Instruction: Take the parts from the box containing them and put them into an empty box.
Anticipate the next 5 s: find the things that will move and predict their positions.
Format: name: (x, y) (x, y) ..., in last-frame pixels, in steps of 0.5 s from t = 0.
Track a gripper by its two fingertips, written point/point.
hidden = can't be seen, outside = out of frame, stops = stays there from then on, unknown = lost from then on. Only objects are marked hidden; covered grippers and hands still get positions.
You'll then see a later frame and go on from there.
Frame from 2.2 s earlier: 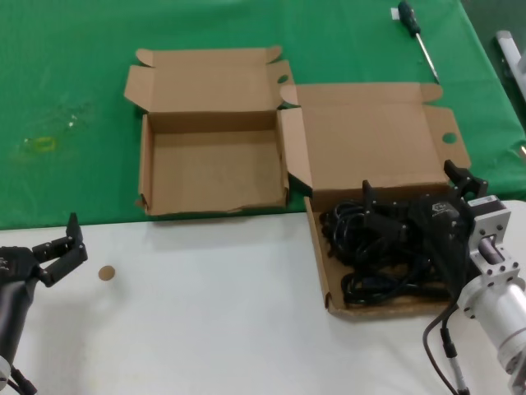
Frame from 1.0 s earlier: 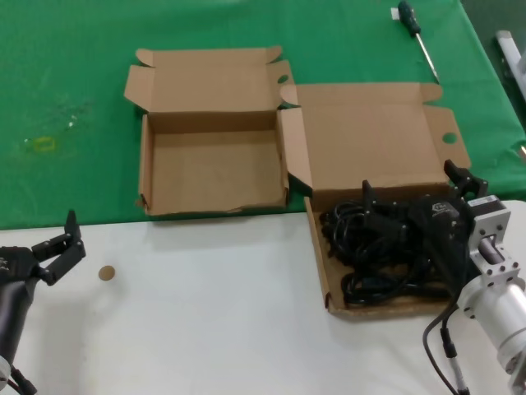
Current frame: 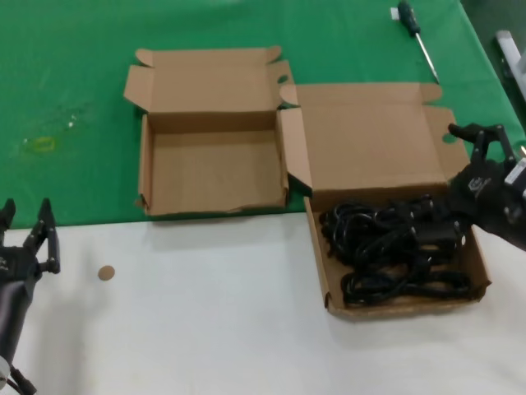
bundled black power cord: (396, 233) (396, 233) (396, 233) (396, 233) (395, 232) (375, 206) (348, 174) (294, 147) (211, 131) (195, 128) (203, 125)
robot's left gripper: (12, 207)/(49, 205) (23, 205)/(39, 204) (28, 204)/(35, 204) stops
robot's right gripper: (395, 196)/(454, 129) (424, 248)/(438, 161) (421, 268)/(415, 187) (416, 262)/(409, 195) (408, 247)/(404, 209) (404, 239)/(401, 221) (396, 212)/(394, 198) (298, 155)/(297, 141) (216, 143)/(215, 129) (199, 138)/(198, 125) (206, 135)/(206, 123)

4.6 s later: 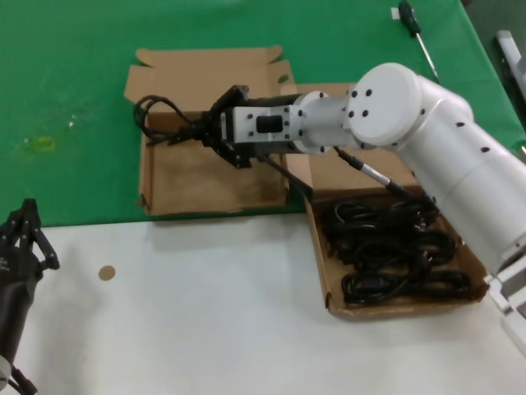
bundled black power cord: (197, 126) (204, 125) (205, 150) stops
robot's left gripper: (28, 204)/(35, 204) (28, 204)/(35, 204) (28, 204)/(35, 204) (28, 204)/(35, 204) (26, 205)/(37, 204) (19, 206)/(44, 204) (3, 210)/(57, 207) outside/(71, 212) outside/(74, 214) stops
robot's right gripper: (201, 137)/(200, 124) (207, 135)/(206, 123) (210, 141)/(208, 119) (218, 142)/(216, 99) (220, 154)/(221, 84) (215, 166)/(236, 92) (230, 170)/(272, 104) (266, 173)/(325, 122) (319, 179)/(390, 145) (368, 187)/(446, 167) (369, 187)/(447, 167)

